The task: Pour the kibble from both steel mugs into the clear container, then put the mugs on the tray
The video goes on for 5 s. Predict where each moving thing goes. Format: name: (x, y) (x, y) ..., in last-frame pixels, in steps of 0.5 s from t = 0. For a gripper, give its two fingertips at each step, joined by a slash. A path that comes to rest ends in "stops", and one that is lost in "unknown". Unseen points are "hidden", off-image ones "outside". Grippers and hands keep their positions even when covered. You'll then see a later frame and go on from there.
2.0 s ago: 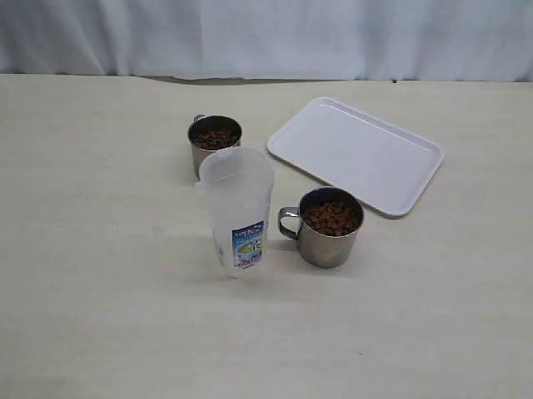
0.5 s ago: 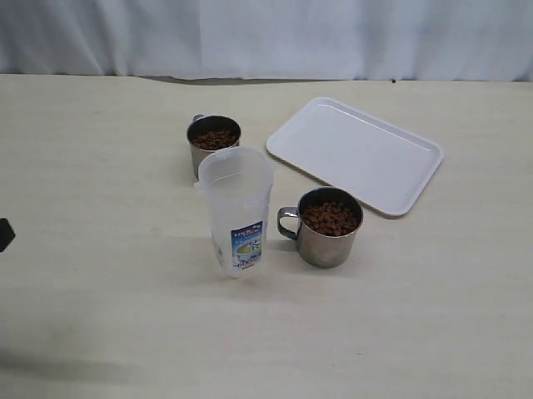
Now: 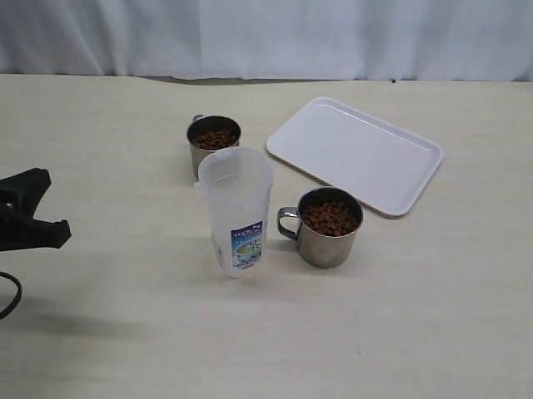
steel mug: (214, 147) (214, 147) (214, 147) (214, 147) (214, 147) (214, 147) (214, 147) (214, 146) (212, 144) (206, 139) (188, 125)
robot's left gripper: (43, 171)/(43, 171) (85, 131)/(85, 131) (114, 154)/(114, 154) (142, 159)/(142, 159) (152, 164)/(165, 187) (161, 145)/(184, 174) (190, 137)/(211, 166) (198, 134)/(220, 163) (205, 127)/(225, 155) (210, 126)/(232, 153) (211, 122)/(233, 148)

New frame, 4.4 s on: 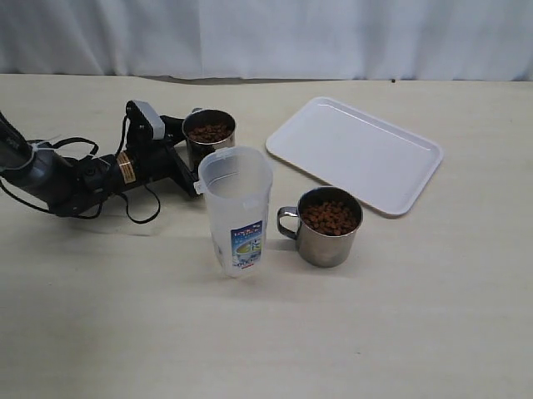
steel mug: (209, 142) (191, 128) (174, 114) (158, 102) (147, 99) (137, 97) (131, 97) (131, 100) (138, 109) (144, 114) (143, 113)
robot's left gripper: (211, 128)/(232, 154) (211, 123)/(233, 148) (211, 124)/(231, 145) (149, 65)/(173, 84) (91, 15)/(126, 43) (95, 47)/(137, 86) (131, 77)/(169, 121) (130, 76)/(167, 122) (147, 86)/(171, 144) stops

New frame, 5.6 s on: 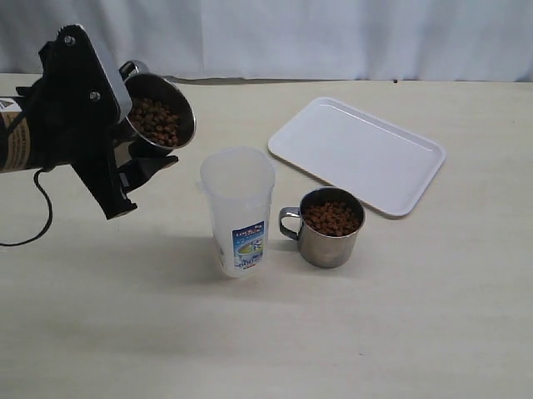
steel mug: (148, 119) (151, 105) (153, 99) (165, 99) (181, 104) (187, 106) (185, 119) (190, 116) (199, 113) (202, 108) (202, 106)
robot's left gripper: (150, 98)/(172, 151) (152, 84)/(174, 138) (149, 73)/(173, 127) (164, 63)/(186, 120) (185, 72)/(201, 132) (191, 76)/(203, 137) (192, 89)/(197, 149) (198, 85)/(203, 146) (211, 84)/(210, 143) (214, 75)/(207, 134) (216, 74)/(205, 131)

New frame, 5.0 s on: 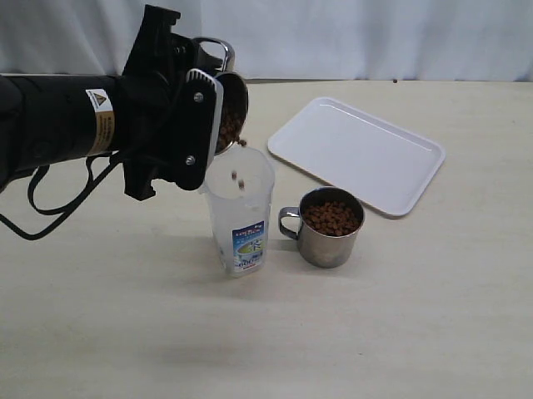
robot's left gripper: (216, 74)/(205, 131) (216, 74)/(204, 130) (218, 74)/(202, 129) (220, 75)/(201, 128) (221, 76)/(200, 128) (221, 76)/(199, 127) (222, 77)/(199, 127) (224, 71)/(199, 121) stops

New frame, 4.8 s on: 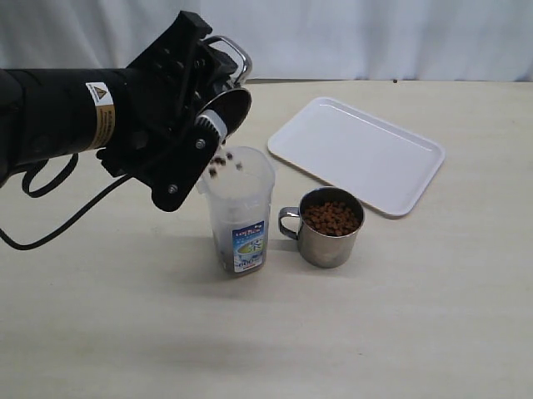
steel mug: (206, 96) (207, 96) (207, 96) (209, 97) (214, 95) (219, 95) (223, 97) (238, 108) (231, 101) (231, 99) (206, 73)
robot's left gripper: (226, 73)/(197, 119) (227, 74)/(196, 118) (228, 76)/(196, 117) (231, 77)/(198, 118) (235, 79)/(201, 120) (244, 77)/(209, 116) (253, 85)/(214, 117) (276, 100)/(233, 127) (267, 92)/(222, 115) (266, 93)/(217, 106) (246, 66)/(203, 97)

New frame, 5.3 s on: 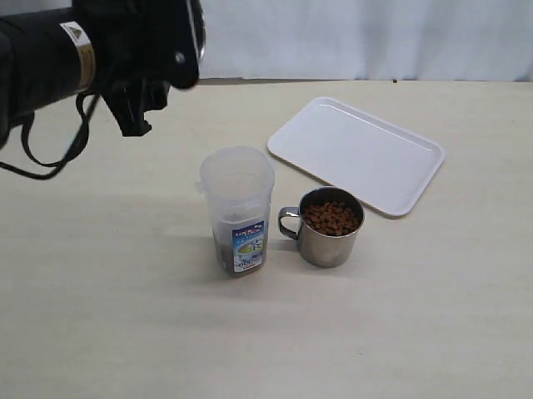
steel mug: (165, 35) (113, 73) (82, 95) (96, 113) (129, 162) (139, 180) (141, 188) (135, 188) stops
robot's left gripper: outside/(169, 57) (96, 59)/(137, 96) (95, 51)/(134, 57) (106, 124)/(144, 136) (127, 154)/(161, 170) (138, 171)/(169, 189) (139, 167)/(174, 189) (123, 137)/(161, 160) (89, 59)/(130, 80) outside outside

